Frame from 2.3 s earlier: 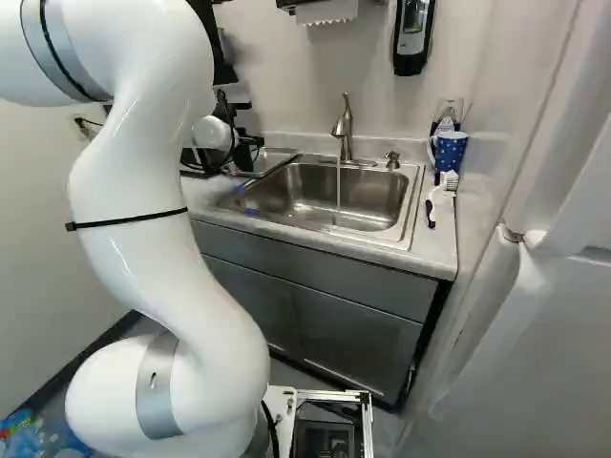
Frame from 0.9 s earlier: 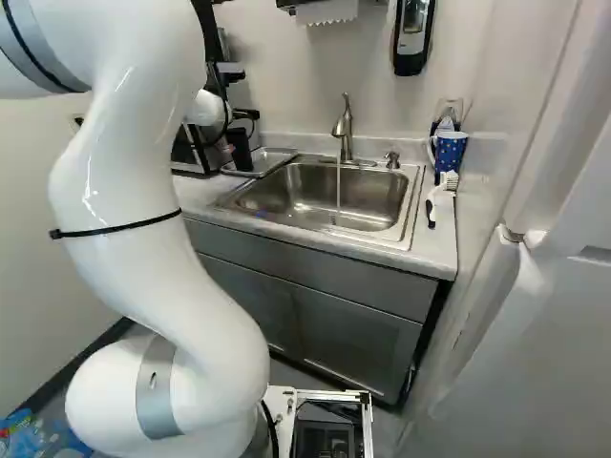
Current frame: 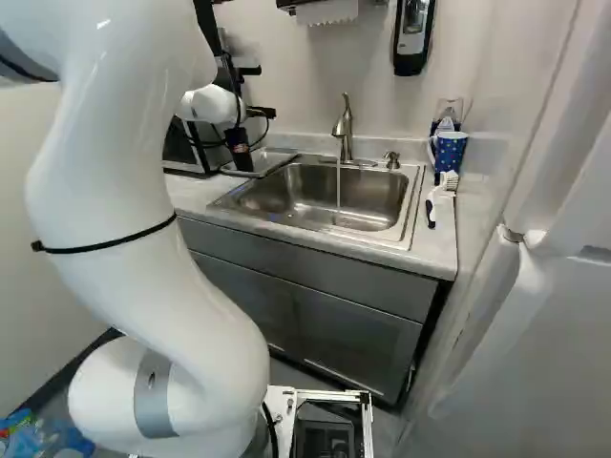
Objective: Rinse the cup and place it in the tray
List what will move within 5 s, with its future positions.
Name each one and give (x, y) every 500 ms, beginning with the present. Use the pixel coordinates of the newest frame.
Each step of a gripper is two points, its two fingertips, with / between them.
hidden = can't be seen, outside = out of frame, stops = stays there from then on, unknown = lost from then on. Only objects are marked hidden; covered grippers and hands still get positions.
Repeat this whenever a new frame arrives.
black gripper with orange tips: (234, 114)/(273, 114) (245, 115)/(285, 115) (256, 116)/(297, 115) (268, 112)/(309, 110) (279, 102)/(320, 100) (289, 93)/(330, 90) (295, 89)/(336, 86) (301, 85)/(342, 82) (308, 83)/(349, 80) stops

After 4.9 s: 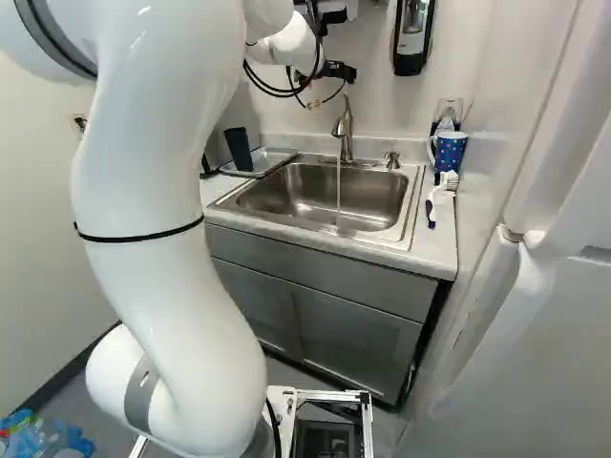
black gripper with orange tips: (308, 86)/(348, 83) (308, 89)/(347, 86) (307, 92)/(346, 89) (306, 95)/(345, 92) (306, 97)/(345, 94) (305, 99)/(344, 96) (304, 100)/(343, 98) (303, 101)/(341, 98) (294, 98)/(334, 95) (280, 101)/(321, 98) (266, 114)/(310, 113)

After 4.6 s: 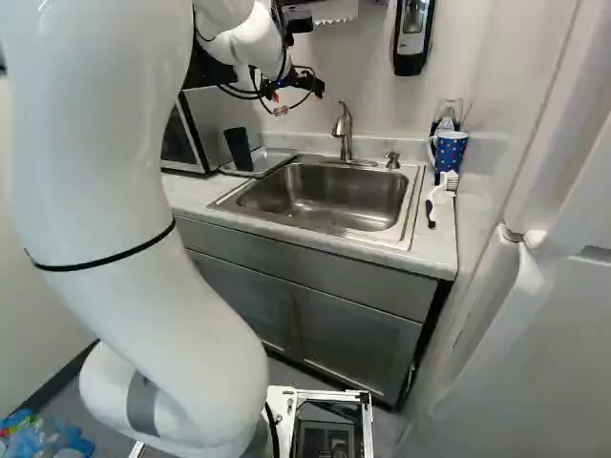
metal faucet lever: (346, 109) (346, 109) (346, 109) (346, 109) (346, 109) (346, 109) (346, 109) (348, 108) (353, 106) stops
black gripper with orange tips: (277, 102)/(318, 99) (264, 117)/(308, 116) (265, 135)/(309, 135) (273, 148)/(319, 150) (282, 151)/(328, 153) stops

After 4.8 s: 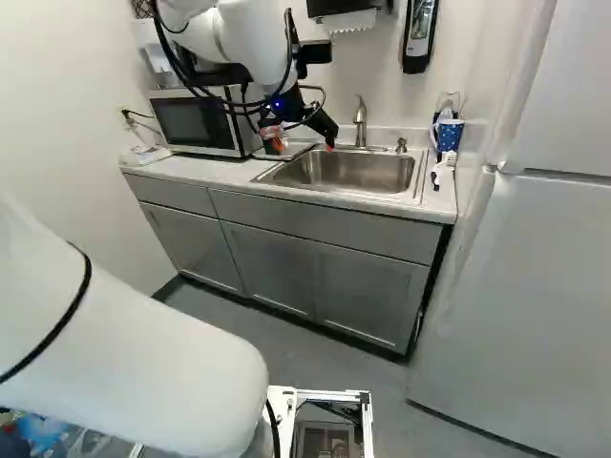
metal faucet lever: (362, 102) (345, 101) (337, 101) (343, 100) stops
black gripper with orange tips: (282, 151)/(328, 153) (282, 151)/(328, 153) (282, 151)/(328, 153) (282, 151)/(328, 153) (282, 151)/(328, 153) (281, 152)/(328, 155) (280, 156)/(327, 159) (280, 161)/(327, 166) (279, 174)/(323, 177) (273, 187)/(317, 190) (269, 198)/(312, 200)

